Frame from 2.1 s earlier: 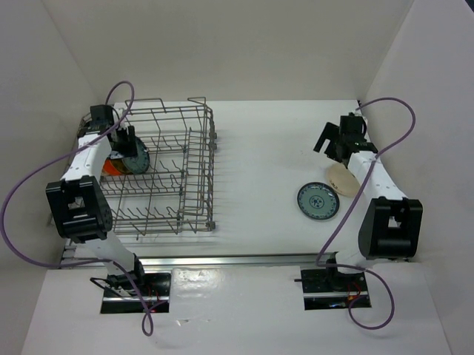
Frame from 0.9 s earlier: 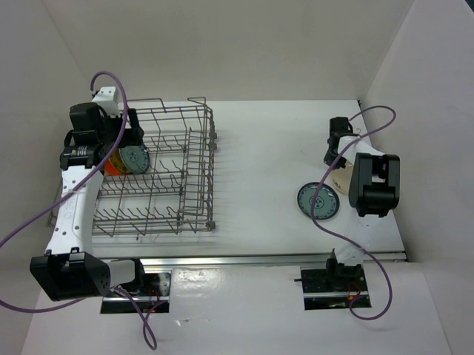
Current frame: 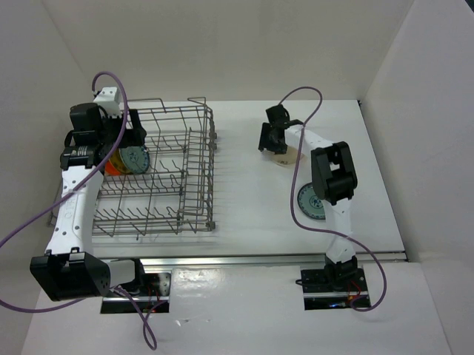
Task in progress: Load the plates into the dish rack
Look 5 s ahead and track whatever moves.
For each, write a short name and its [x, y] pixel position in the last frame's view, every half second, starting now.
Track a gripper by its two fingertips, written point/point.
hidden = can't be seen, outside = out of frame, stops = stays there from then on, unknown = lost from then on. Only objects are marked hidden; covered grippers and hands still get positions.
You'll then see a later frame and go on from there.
cream plate with dark patch: [287, 153] [292, 150] [293, 150] [289, 148] [291, 135] [277, 119] [264, 126] [227, 102] [135, 93] [130, 138] [134, 144]
robot's left gripper: [119, 132]/[145, 132] [123, 132]/[148, 132] [127, 132]/[151, 132] [132, 130]/[155, 130] [180, 116]/[195, 121] [236, 127]/[249, 132] [244, 126]/[246, 126] [221, 109]/[221, 109] [115, 100]/[115, 100] [112, 140]/[112, 140] [117, 143]/[117, 143]
robot's right gripper: [262, 150]/[276, 153] [293, 128]/[310, 133] [306, 152]/[318, 158] [304, 153]/[307, 155] [306, 146]/[306, 146] [297, 113]/[297, 113] [283, 123]/[283, 123] [280, 124]/[298, 123] [294, 149]/[316, 154] [295, 159]/[316, 166] [294, 159]/[315, 167]

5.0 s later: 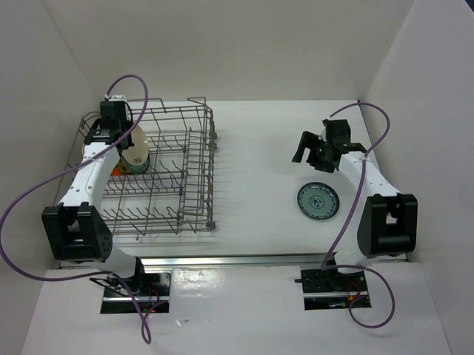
cream plate with dark patch: [134, 144] [145, 151] stops
blue patterned plate: [318, 201] [318, 201] [318, 201] [318, 201] [318, 201] [315, 196] [292, 161] [284, 157] [288, 165] stops
robot's left gripper: [118, 143]/[118, 143] [131, 148]/[131, 148] [124, 150]/[140, 150] [158, 112]/[183, 118] [174, 113]/[200, 121] [174, 112]/[199, 120] [173, 112]/[198, 120] [173, 113]/[199, 122] [176, 114]/[202, 123] [180, 114]/[205, 123] [181, 114]/[206, 123]
robot's right gripper: [294, 160]/[315, 167] [294, 161]/[315, 169] [296, 161]/[318, 169] [318, 178]/[340, 191] [318, 191]/[337, 204] [315, 188]/[322, 193] [282, 151]/[286, 153] [273, 147]/[281, 151] [281, 140]/[298, 147] [303, 171]/[318, 180] [297, 168]/[308, 175]

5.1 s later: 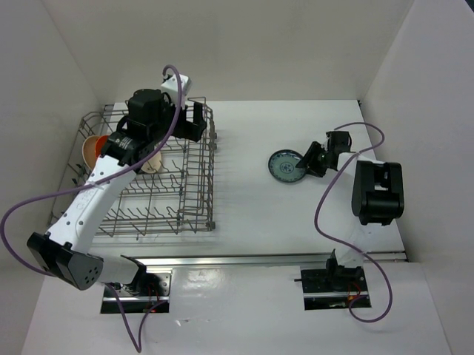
blue patterned plate: [288, 166] [282, 162] [284, 141] [276, 147] [272, 148] [192, 90] [140, 127] [146, 139] [155, 147] [158, 152] [159, 154]
robot's left gripper: [182, 115]/[206, 124] [218, 132]/[237, 143] [245, 145]/[258, 152] [248, 145]/[261, 150] [257, 145]/[257, 145] [163, 87]/[163, 87] [122, 131]/[122, 131] [133, 140]/[133, 140] [148, 152]/[148, 152] [145, 152]/[159, 153] [140, 135]/[166, 135]
robot's right gripper: [297, 167]/[305, 172] [299, 164]/[299, 164] [304, 140]/[304, 140] [293, 147]/[293, 147] [287, 148]/[296, 149] [290, 144]/[311, 148] [285, 155]/[304, 161] [289, 156]/[310, 163] [291, 154]/[312, 160] [292, 153]/[314, 159] [300, 143]/[322, 150]

